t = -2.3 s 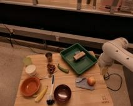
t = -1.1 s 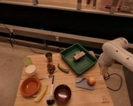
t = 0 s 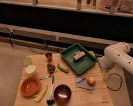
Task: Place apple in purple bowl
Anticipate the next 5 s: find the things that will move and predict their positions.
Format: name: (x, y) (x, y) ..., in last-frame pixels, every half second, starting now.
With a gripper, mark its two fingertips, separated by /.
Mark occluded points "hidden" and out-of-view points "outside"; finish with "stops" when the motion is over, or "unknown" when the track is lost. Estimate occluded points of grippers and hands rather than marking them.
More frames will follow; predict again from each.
red apple: (91, 81) (91, 81) (91, 81) (91, 81) (91, 81) (91, 81) (91, 81) (91, 81) (90, 81) (88, 81) (87, 80)
robot's right gripper: (103, 80)/(98, 61) (102, 79)/(97, 61) (101, 80)/(96, 62) (98, 80)/(93, 62) (95, 81)/(91, 64) (93, 83)/(88, 66) (91, 84)/(85, 67) (90, 83)/(86, 69) (96, 86)/(93, 71) (95, 88)/(92, 74) (93, 89)/(90, 75)

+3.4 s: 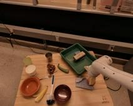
red apple: (91, 81) (90, 81) (88, 81) (87, 81) (86, 80) (84, 80) (83, 80) (81, 80) (80, 79) (79, 79) hidden
robot's right gripper: (90, 83)/(85, 69) (95, 85)/(92, 71) (96, 87)/(93, 73) (93, 88)/(90, 75) (91, 85)/(89, 76) (89, 84)/(87, 77) (88, 79)/(88, 77) (82, 79)/(82, 77) (80, 78)/(79, 76) (79, 82)/(75, 71) (76, 83)/(71, 67)

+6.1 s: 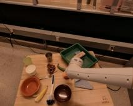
red apple: (67, 76) (70, 76) (71, 76) (72, 76) (72, 75) (71, 75) (63, 79) (59, 82) stops
robot's right gripper: (72, 79)/(65, 70) (71, 80)/(62, 69) (72, 80)/(62, 69) (73, 78)/(64, 68) (75, 76)/(66, 67) (74, 75)/(69, 69) (72, 73)/(72, 72) (74, 74)/(70, 70) (73, 78)/(64, 68) (74, 79)/(64, 69) (73, 81)/(62, 70)

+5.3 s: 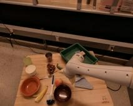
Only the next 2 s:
purple bowl: (63, 94) (63, 94) (62, 94) (63, 95) (62, 96)
robot's right gripper: (72, 83)/(60, 73) (68, 84)/(56, 76) (65, 85)/(52, 78) (65, 86)/(52, 80) (64, 85)/(51, 79)

